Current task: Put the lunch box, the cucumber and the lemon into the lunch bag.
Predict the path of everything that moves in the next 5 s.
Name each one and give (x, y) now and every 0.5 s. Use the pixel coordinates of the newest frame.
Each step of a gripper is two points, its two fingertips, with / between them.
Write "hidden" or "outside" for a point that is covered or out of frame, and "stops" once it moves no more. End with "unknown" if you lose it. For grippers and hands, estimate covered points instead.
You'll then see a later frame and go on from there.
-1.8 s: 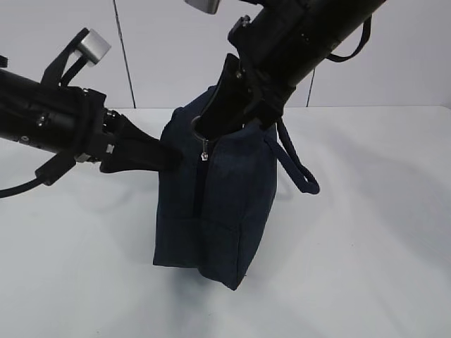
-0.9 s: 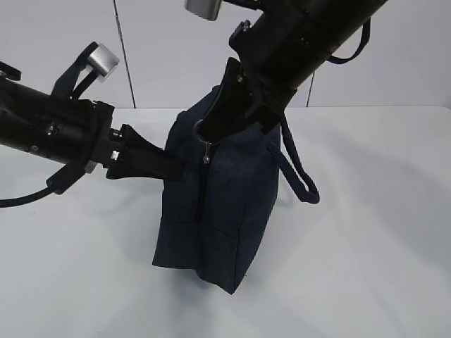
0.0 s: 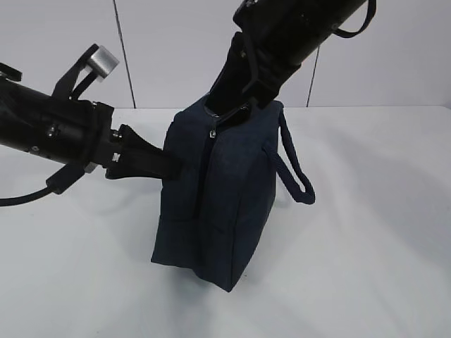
robot's left gripper: (181, 173)/(181, 173) (179, 175)/(179, 175) (178, 176)/(178, 176) (176, 173)/(176, 173) (177, 170)/(177, 170) (175, 174)/(175, 174) (169, 178)/(169, 178) (173, 186)/(173, 187) stops
robot's right gripper: (215, 105)/(215, 105) (220, 106)/(220, 106) (232, 112)/(232, 111) (217, 98)/(217, 98) (217, 85)/(217, 85) (225, 94)/(225, 93) (225, 101)/(225, 101) (217, 100)/(217, 100) (225, 106)/(225, 106) (221, 113)/(221, 113) (222, 115)/(222, 114)

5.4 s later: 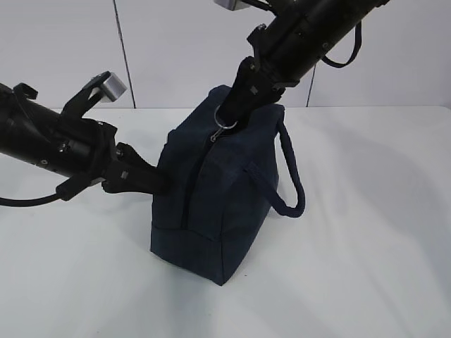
dark blue lunch bag: (216, 184) (216, 185) (216, 185) (216, 183) (216, 183) (216, 182) (215, 176) (214, 171) (215, 168) (219, 171) (214, 180)
robot's left gripper: (172, 190)/(172, 190) (171, 194)/(171, 194) (172, 192)/(172, 192) (172, 192)/(172, 192) (171, 192)/(171, 192) (173, 192)/(173, 192) (175, 176)/(175, 176) (177, 171)/(177, 171) (179, 169)/(179, 169) (187, 174)/(187, 174) (184, 174)/(184, 174)
robot's right gripper: (225, 116)/(226, 116) (216, 108)/(216, 108) (220, 95)/(220, 95) (228, 90)/(228, 90) (229, 93)/(229, 93) (231, 111)/(232, 110) (230, 104)/(230, 104) (231, 99)/(231, 99) (229, 90)/(229, 90) (230, 77)/(230, 77) (237, 79)/(238, 79)

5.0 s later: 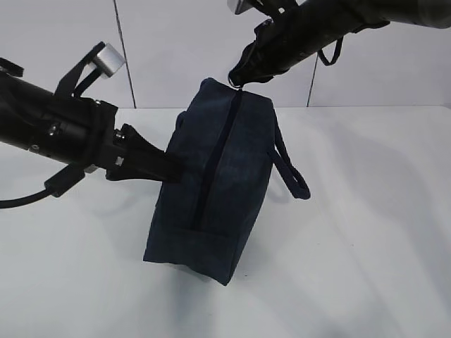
dark blue lunch bag: (214, 180) (211, 183) (210, 184) (208, 183) (205, 180) (202, 178) (199, 178) (199, 178) (198, 178) (196, 177) (192, 171)
robot's left gripper: (184, 174)/(184, 174) (180, 173)/(180, 173) (178, 175)/(178, 175) (177, 172)/(177, 172) (178, 164)/(178, 164) (167, 142)/(184, 142) (164, 50)/(185, 45) (191, 71)/(208, 67) (216, 88)/(232, 85) (224, 87)/(225, 87) (224, 85)/(224, 85)
robot's right gripper: (237, 79)/(238, 79) (249, 85)/(249, 85) (250, 95)/(251, 95) (250, 109)/(251, 109) (247, 107)/(247, 107) stops

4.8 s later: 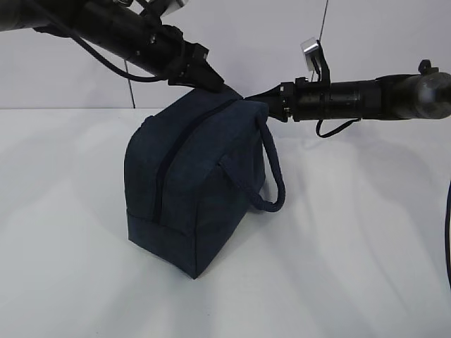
dark blue lunch bag: (195, 177) (189, 163) (183, 154) (179, 148) (178, 150) (169, 169) (167, 168) stops
robot's left gripper: (225, 86)/(225, 86) (222, 69)/(223, 69) (220, 59)/(221, 59) (220, 61)/(221, 61) (219, 60)/(220, 60) (220, 87)/(221, 87) (204, 82)/(224, 80) (126, 68)/(153, 69) outside outside outside
robot's right gripper: (247, 106)/(247, 106) (247, 104)/(247, 104) (246, 104)/(247, 104) (246, 99)/(247, 100) (249, 66)/(256, 78) (252, 51)/(261, 58) (257, 61)/(269, 65) (287, 62)/(311, 63) (311, 39)/(347, 38) outside outside

